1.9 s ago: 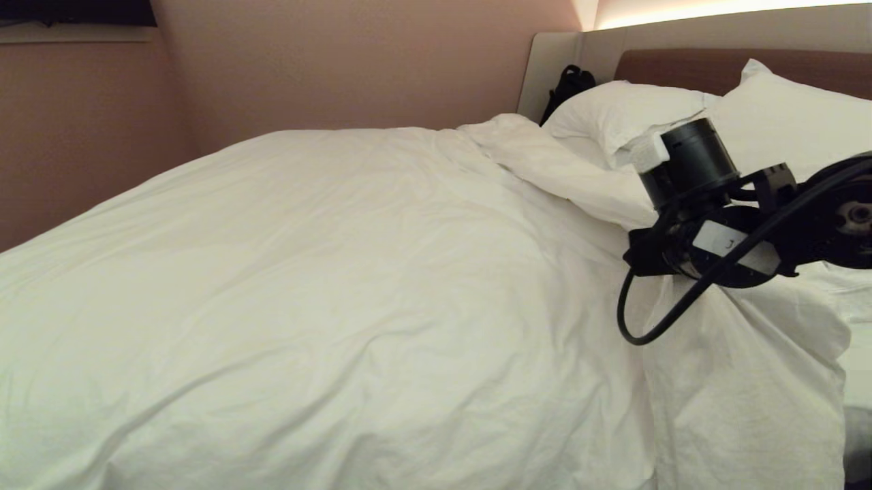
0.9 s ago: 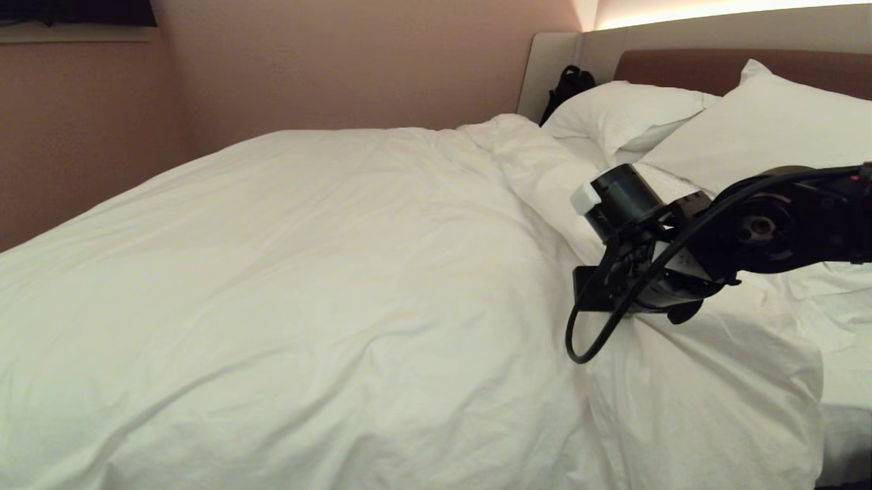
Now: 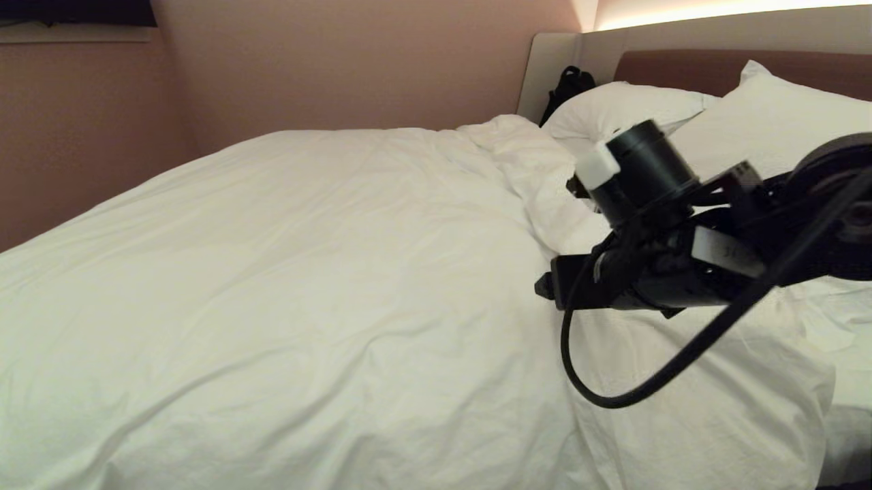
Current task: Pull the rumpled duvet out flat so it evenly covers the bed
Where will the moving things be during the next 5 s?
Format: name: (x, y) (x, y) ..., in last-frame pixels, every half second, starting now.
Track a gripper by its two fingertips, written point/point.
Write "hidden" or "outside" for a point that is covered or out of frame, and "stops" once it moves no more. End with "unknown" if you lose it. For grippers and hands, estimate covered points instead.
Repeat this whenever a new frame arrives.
robot's right gripper: (541, 286)/(608, 281) (585, 211)/(635, 208) (817, 102)/(817, 103) outside outside outside outside outside outside outside outside

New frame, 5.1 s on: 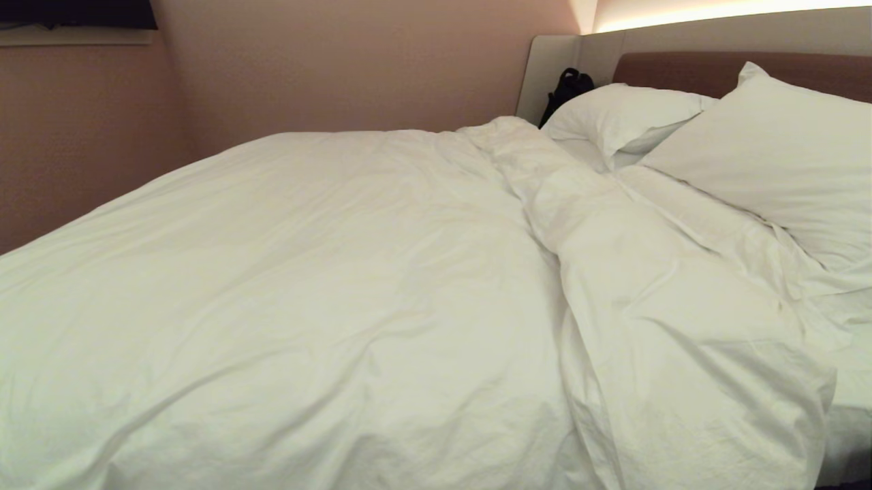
white duvet: (420, 323) (420, 323) (420, 323) (420, 323) (414, 318) (403, 304) (396, 290) (397, 289) (418, 289) (444, 289) (469, 288)

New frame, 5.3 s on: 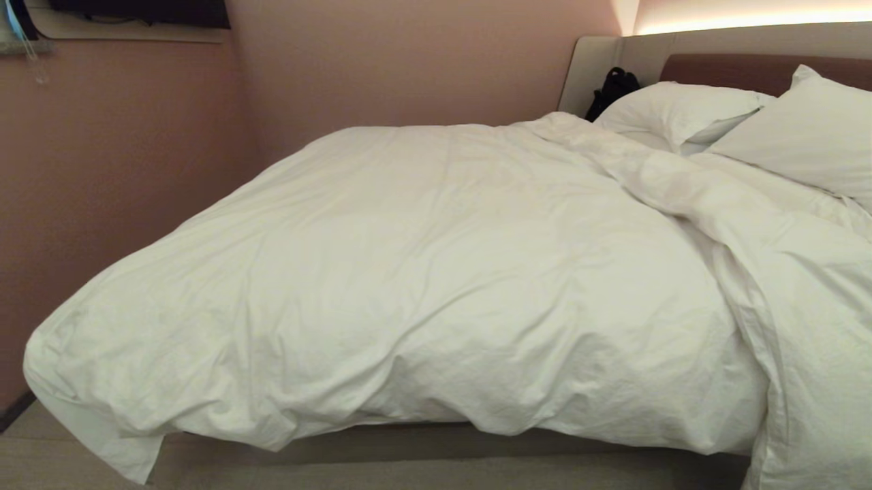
white duvet: (482, 287) (503, 287) (523, 286) (545, 285) (571, 284) (598, 284) (624, 284) (643, 283) (654, 283) stops

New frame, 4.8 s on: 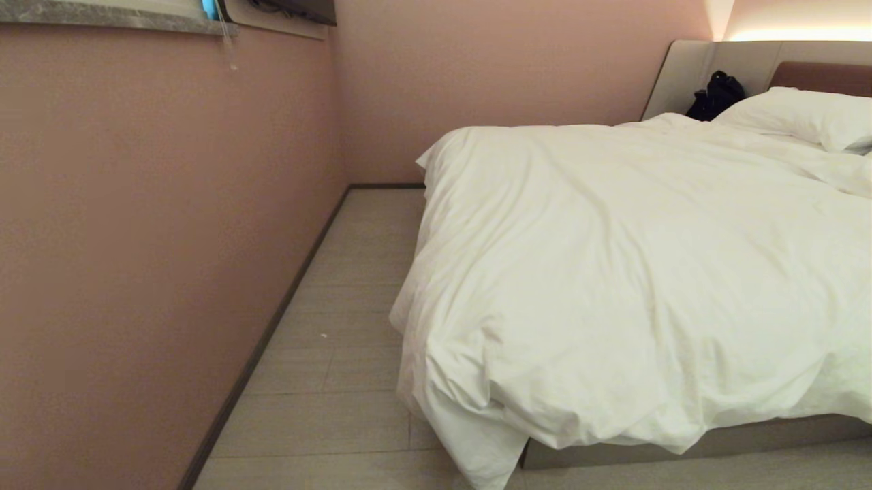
white duvet: (654, 283) (649, 267) (643, 249) stops

